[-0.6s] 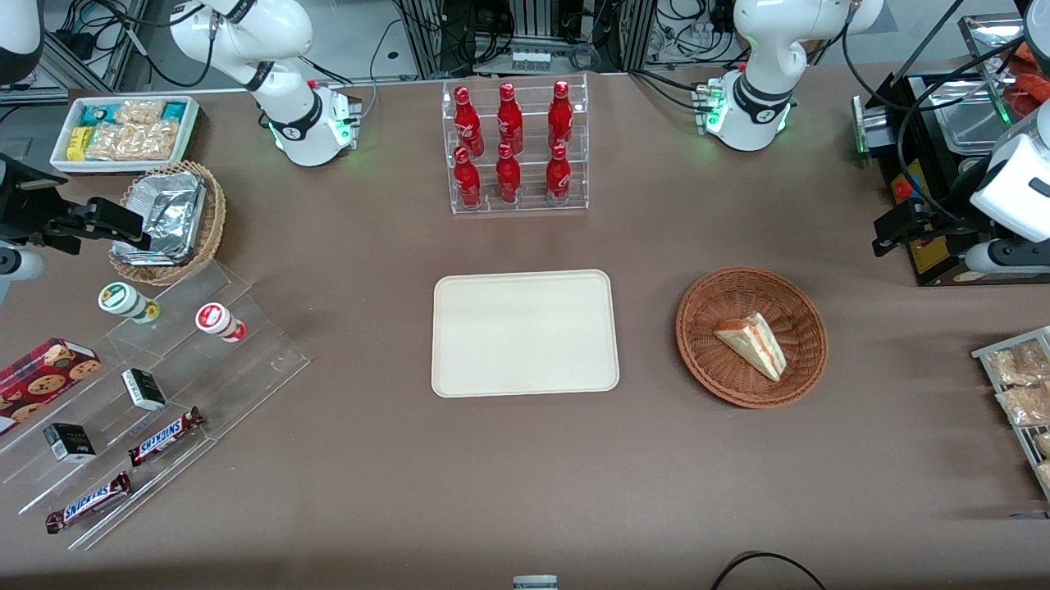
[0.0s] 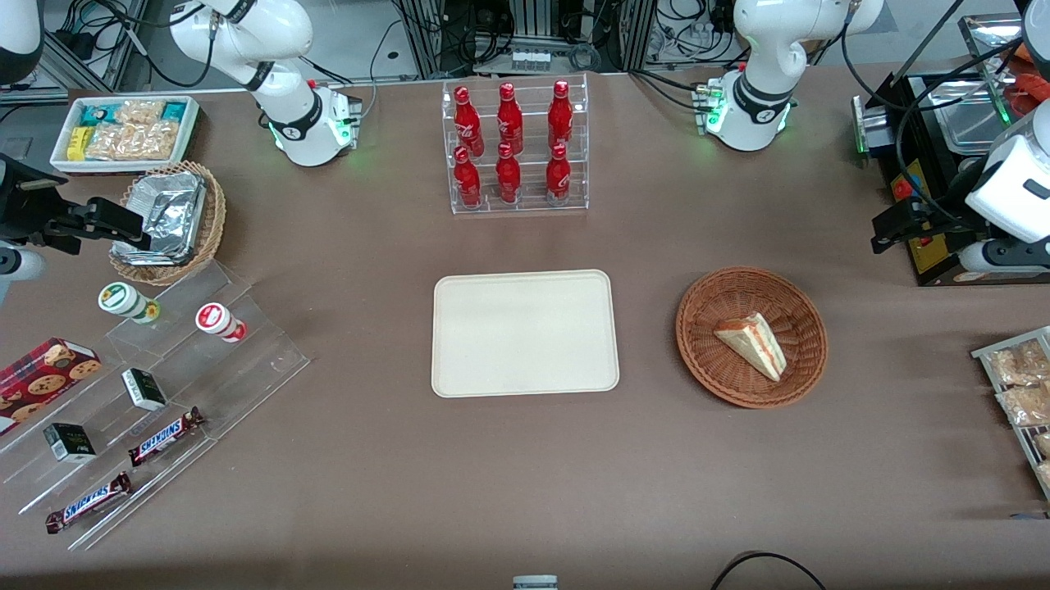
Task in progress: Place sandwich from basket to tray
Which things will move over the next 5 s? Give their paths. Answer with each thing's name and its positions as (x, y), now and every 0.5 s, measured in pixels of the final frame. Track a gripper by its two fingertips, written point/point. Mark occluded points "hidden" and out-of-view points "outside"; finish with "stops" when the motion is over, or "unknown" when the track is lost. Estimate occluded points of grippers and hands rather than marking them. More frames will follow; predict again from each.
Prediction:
triangular sandwich: (753, 344) (753, 344) (753, 344) (753, 344) (753, 344) (753, 345) (756, 347) (783, 339) (714, 337) (606, 332) (541, 327)
gripper: (877, 247)/(945, 246) (864, 252)/(932, 251) (804, 306)/(858, 292) (766, 335)/(800, 308) (745, 340)/(776, 312) (737, 344)/(766, 317) (743, 341)/(754, 331) (780, 326)/(787, 320) (695, 317)/(705, 313) (590, 304)/(600, 303) (528, 301)/(537, 301)

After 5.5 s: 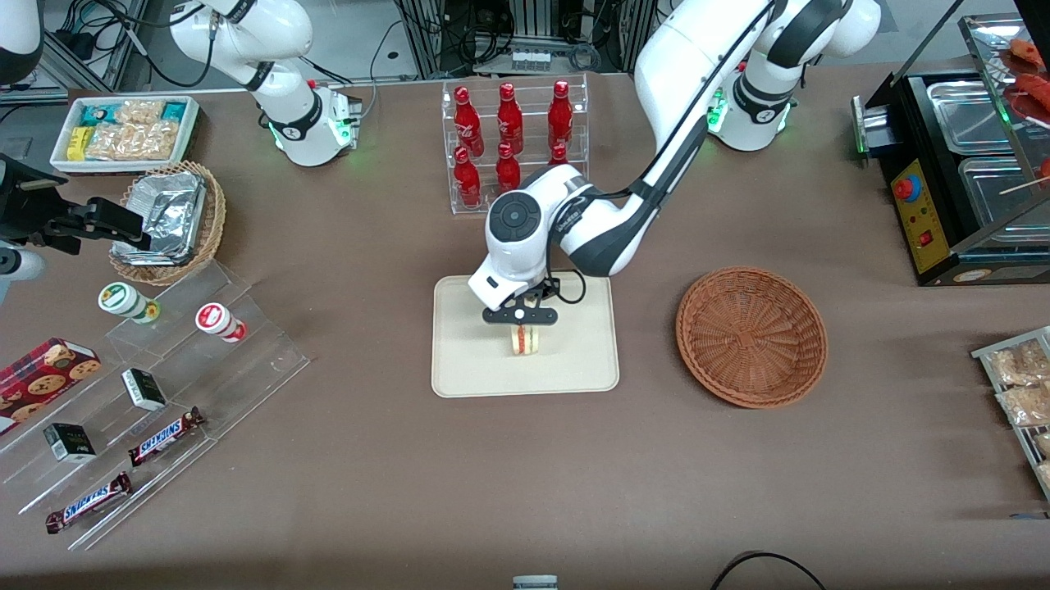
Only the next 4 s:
gripper: (521, 301)/(529, 301) (515, 305)/(523, 305) (517, 307)/(528, 308) (497, 308)/(538, 309) (519, 312)/(572, 304) (624, 305)/(681, 286) (751, 292)/(814, 277) (842, 252)/(910, 250) (869, 243)/(938, 245)

